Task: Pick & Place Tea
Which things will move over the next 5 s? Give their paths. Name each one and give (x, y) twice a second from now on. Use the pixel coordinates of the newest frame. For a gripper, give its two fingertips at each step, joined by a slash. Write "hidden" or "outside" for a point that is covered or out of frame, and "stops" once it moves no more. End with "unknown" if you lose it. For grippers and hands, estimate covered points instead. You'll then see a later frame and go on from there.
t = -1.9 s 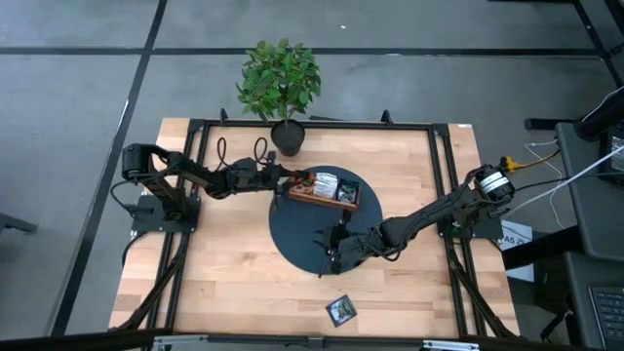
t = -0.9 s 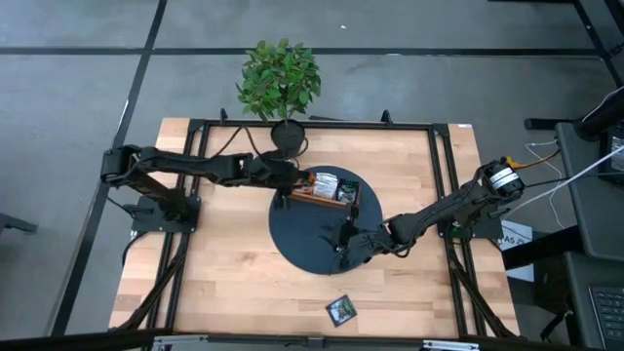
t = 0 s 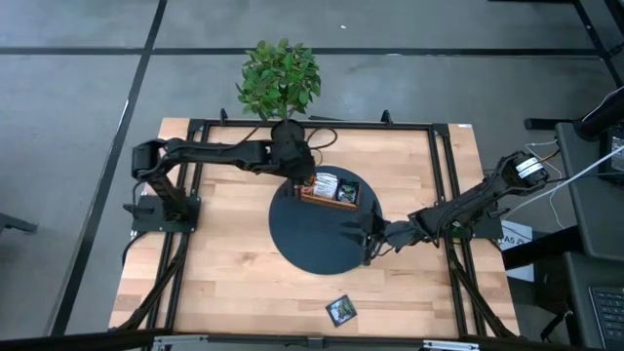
robot's left gripper: (307, 170)/(307, 177) (304, 174)/(304, 181) (305, 175)/(304, 181) (304, 175)/(303, 181) (301, 177)/(300, 184) stops

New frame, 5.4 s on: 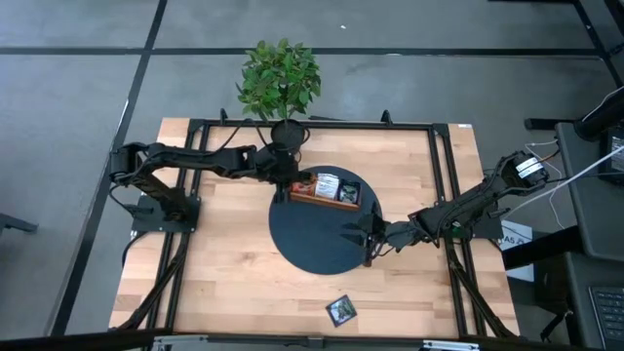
robot's left gripper: (300, 181)/(300, 181) (300, 179)/(300, 182) (295, 174)/(295, 180) (297, 219)/(297, 220) (306, 262)/(306, 263) (319, 291)/(319, 291) (326, 313)/(326, 314) (330, 308)/(330, 309) (331, 310)/(331, 310) (329, 307)/(329, 307) (327, 302)/(327, 302)
robot's right gripper: (340, 235)/(341, 227) (339, 234)/(341, 227) (339, 234)/(341, 227) (340, 249)/(340, 244) (345, 271)/(345, 271) (354, 300)/(354, 300) (360, 303)/(361, 300) (355, 299)/(356, 296) stops

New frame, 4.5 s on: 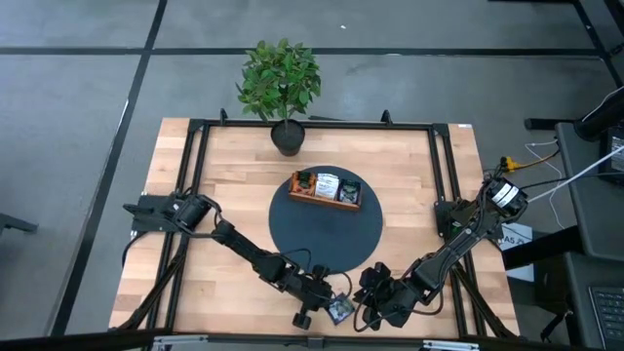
dark blue tea packet: (340, 309) (338, 305) (338, 304) (338, 304) (338, 304) (338, 304) (338, 304) (338, 304) (337, 304) (345, 285) (356, 244)
robot's left gripper: (329, 307)/(329, 307) (327, 302)/(327, 302) (327, 301)/(327, 301) (327, 301)/(327, 302) (327, 302)/(327, 302) (326, 302)/(326, 302) (326, 303)/(326, 303) (327, 303)/(327, 304) (320, 298)/(319, 302) (301, 283)/(301, 284) (296, 266)/(296, 266)
robot's right gripper: (353, 300)/(355, 296) (354, 301)/(356, 297) (351, 306)/(358, 296) (351, 308)/(359, 298) (352, 308)/(361, 300) (347, 304)/(356, 297) (344, 305)/(353, 299) (349, 301)/(349, 301) (347, 301)/(347, 301) (351, 285)/(351, 285) (364, 246)/(364, 246)

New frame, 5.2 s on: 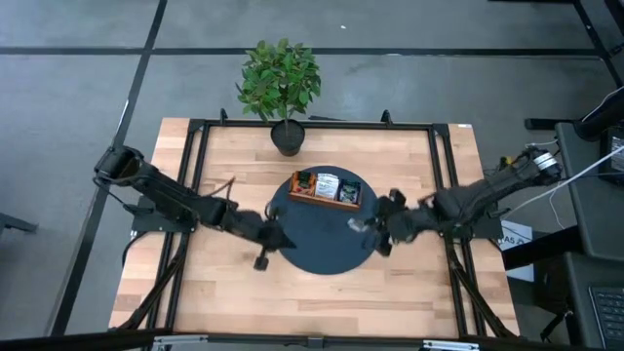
dark blue tea packet: (359, 225) (352, 206) (347, 191) stops
robot's left gripper: (297, 249)/(297, 249) (298, 232)/(298, 232) stops
robot's right gripper: (365, 225)/(365, 225) (359, 198)/(359, 198) (355, 189)/(355, 189) (355, 190)/(355, 190) (354, 193)/(354, 192) (354, 196)/(356, 190) (354, 196)/(356, 188) (353, 195)/(354, 189) (354, 192)/(354, 192) stops

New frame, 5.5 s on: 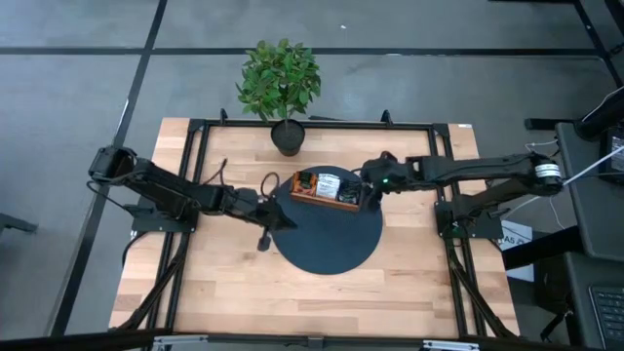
robot's left gripper: (298, 227)/(298, 228) (282, 195)/(282, 195) (259, 182)/(259, 182) (248, 180)/(248, 180) (246, 172)/(246, 172) stops
robot's right gripper: (358, 189)/(362, 180) (372, 175)/(372, 174) (381, 174)/(381, 174) (390, 173)/(390, 173) (397, 175)/(397, 174) (391, 186)/(391, 186) (393, 178)/(394, 177) stops

